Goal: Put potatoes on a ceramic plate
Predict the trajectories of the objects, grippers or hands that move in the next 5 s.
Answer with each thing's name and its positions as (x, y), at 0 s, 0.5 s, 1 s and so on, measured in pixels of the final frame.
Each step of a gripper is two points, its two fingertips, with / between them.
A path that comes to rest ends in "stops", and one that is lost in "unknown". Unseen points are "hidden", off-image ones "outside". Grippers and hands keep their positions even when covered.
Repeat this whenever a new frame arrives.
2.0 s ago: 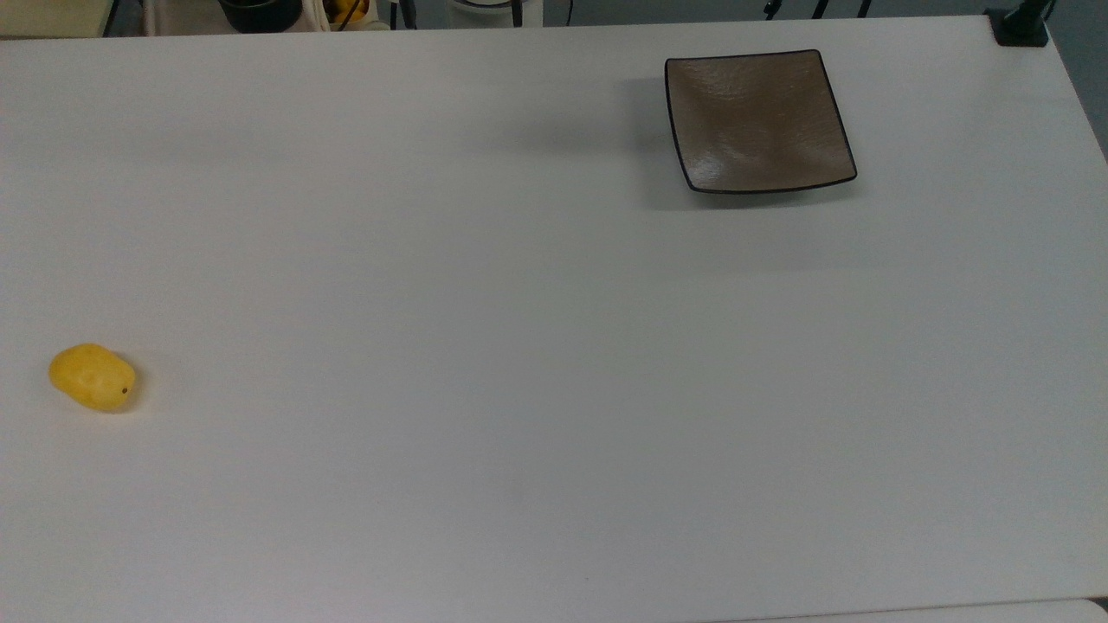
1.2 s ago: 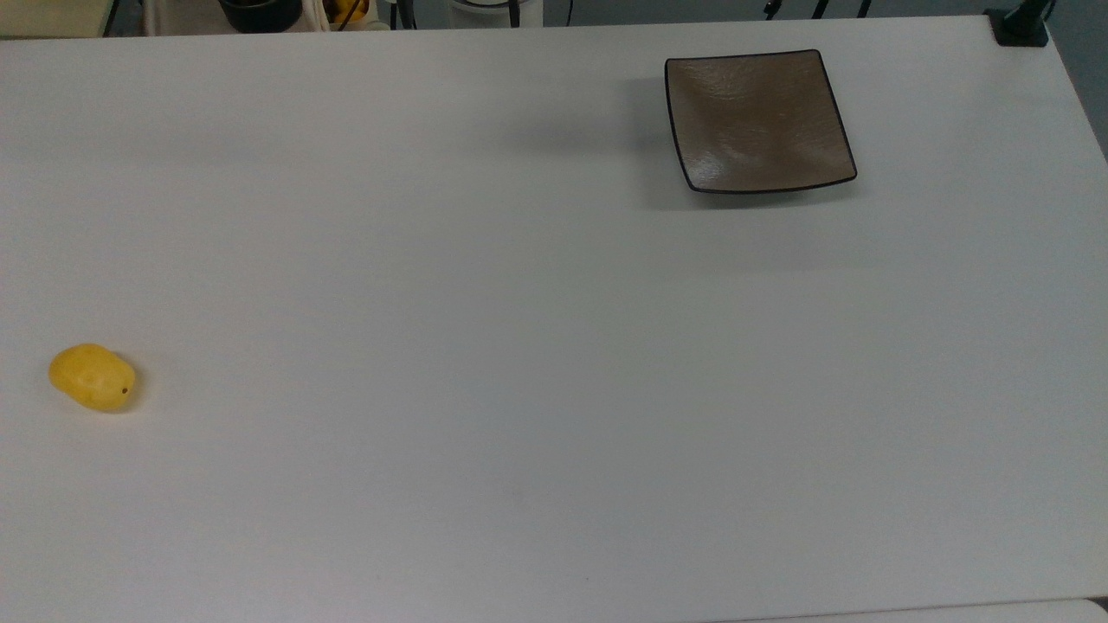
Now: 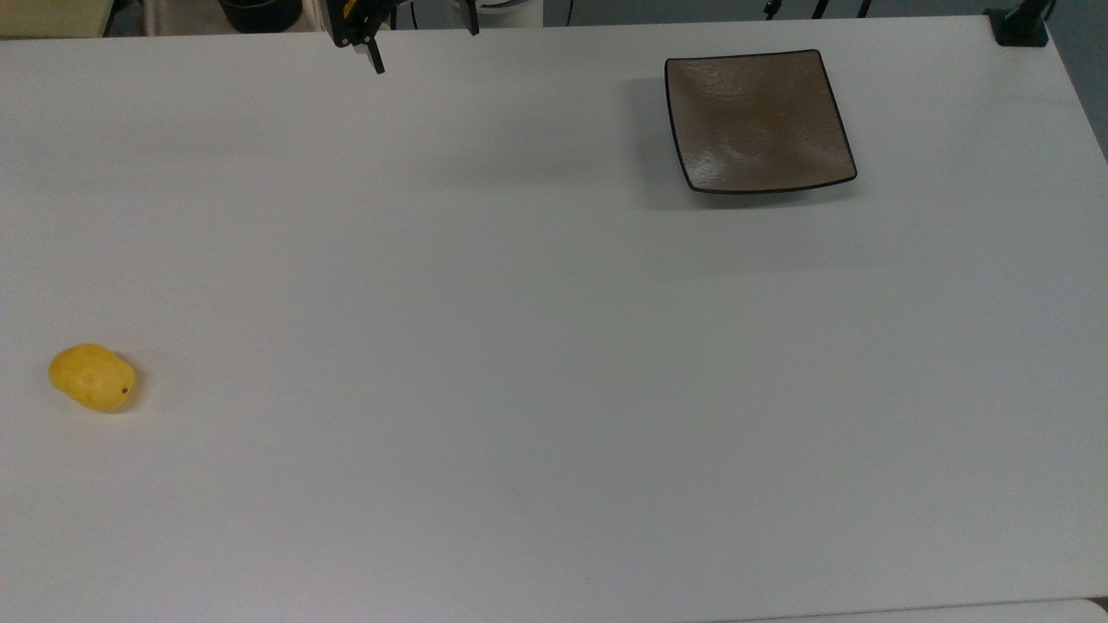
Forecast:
yellow potato: (94, 377) (94, 377) (94, 377) (94, 377) (94, 377) (94, 377) (94, 377) (94, 377) (95, 374) (82, 367) (46, 278)
gripper: (381, 71)/(467, 36) (371, 51)/(453, 14) (259, 93)/(344, 53) (143, 250)/(240, 215) (91, 349)/(189, 321) (49, 375)/(145, 353) (60, 387)/(150, 366) (58, 394)/(144, 375) (68, 395)/(127, 379) (56, 391)/(118, 375) (15, 305)/(85, 293)

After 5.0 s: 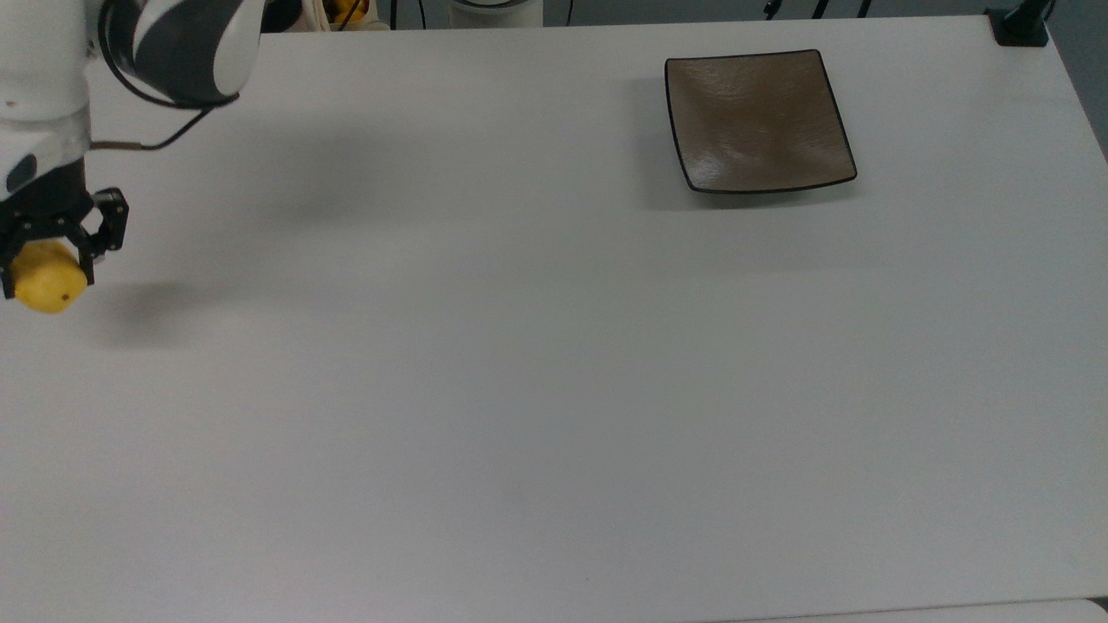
yellow potato: (45, 275) (146, 112) (302, 30) (452, 18) (597, 1) (720, 4) (760, 68) (762, 108) (760, 131) stops
gripper: (15, 300)/(85, 287) (112, 142)/(182, 126) (274, 49)/(336, 33) (418, 36)/(478, 23) (571, 14)/(632, 4) (694, 4)/outside (733, 74)/(786, 68) (737, 126)/(787, 123) (736, 139)/(785, 138) (733, 135)/(805, 134) (661, 82)/(744, 92)

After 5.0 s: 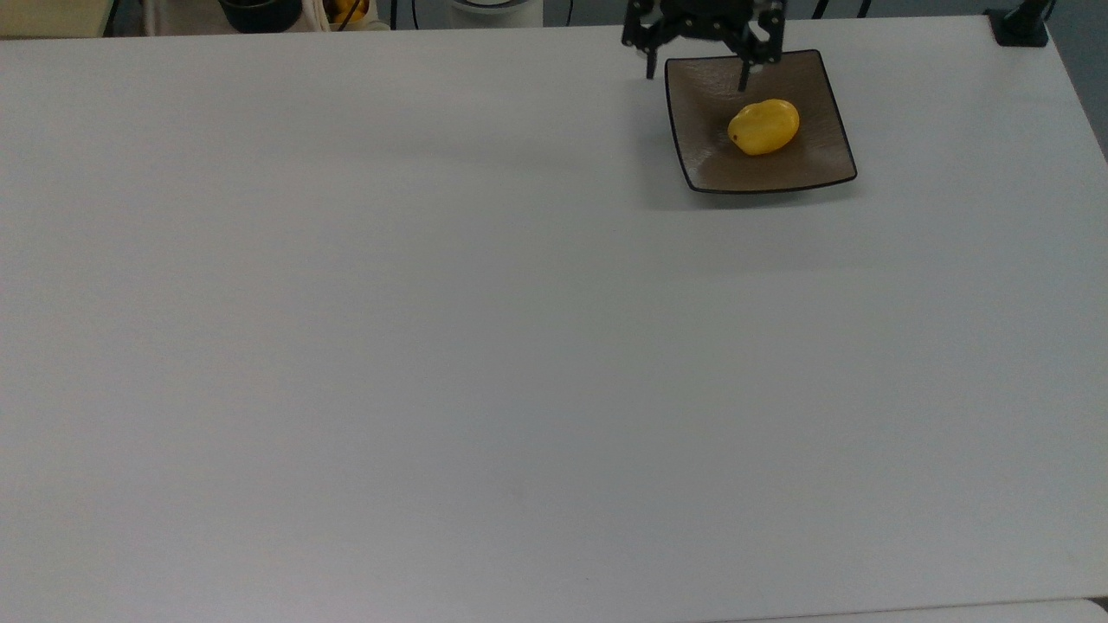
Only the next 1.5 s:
gripper: (657, 78)/(741, 88) (513, 10)/(600, 31) (433, 27)/(528, 26) (396, 57)/(491, 52)

